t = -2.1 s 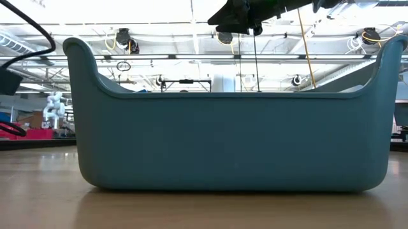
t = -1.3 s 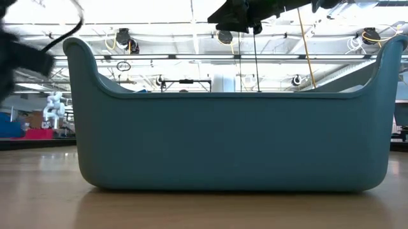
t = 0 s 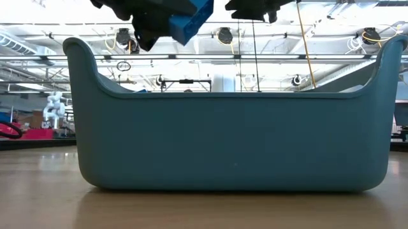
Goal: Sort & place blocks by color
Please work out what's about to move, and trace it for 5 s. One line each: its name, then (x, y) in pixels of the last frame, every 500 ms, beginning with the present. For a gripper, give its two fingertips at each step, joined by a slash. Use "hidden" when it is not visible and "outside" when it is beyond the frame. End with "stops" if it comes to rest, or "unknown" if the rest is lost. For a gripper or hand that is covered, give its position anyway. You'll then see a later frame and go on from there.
blue block: (192, 18) (200, 46) hidden hidden hidden hidden hidden hidden hidden hidden hidden
robot's left gripper: (197, 32)/(196, 16) (204, 61)/(201, 48) (213, 53)/(210, 41) (217, 50)/(217, 29) (134, 35)/(121, 5) outside outside outside outside outside outside
robot's right gripper: (226, 9)/(231, 17) (231, 22)/(236, 30) (234, 19)/(238, 27) (240, 26)/(242, 34) (241, 26)/(243, 34) (240, 25)/(242, 32) stops

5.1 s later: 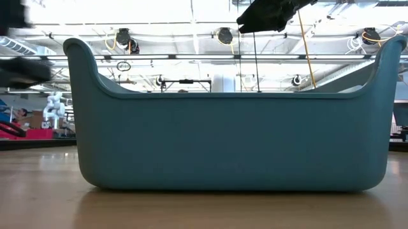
red block: hidden hidden (167, 57) (186, 77) hidden hidden hidden hidden hidden hidden hidden
robot's left gripper: outside (102, 65)/(87, 61) (165, 61)/(165, 63) (183, 77)/(186, 77) (190, 94)/(193, 94) (186, 96)/(191, 96) (180, 64)/(183, 59) (164, 46)/(164, 45) (124, 65)/(124, 65) (98, 75)/(98, 75) (93, 80)/(93, 80)
robot's right gripper: (239, 23)/(241, 31) (239, 24)/(241, 31) (238, 21)/(240, 29) (238, 23)/(240, 29) (237, 29)/(240, 34) (236, 43)/(240, 47) (246, 37)/(249, 43) (284, 36)/(284, 44) (298, 46)/(297, 46) (307, 55)/(307, 55) (311, 57)/(311, 57)

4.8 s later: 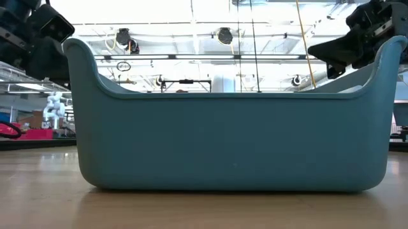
robot's left gripper: (92, 75)/(92, 75) (87, 82)/(87, 82) (84, 60)/(84, 60) (95, 69)/(95, 68) stops
robot's right gripper: (311, 58)/(311, 58) (312, 55)/(312, 55) (316, 38)/(316, 38) (317, 52)/(317, 52) (320, 73)/(320, 73) stops

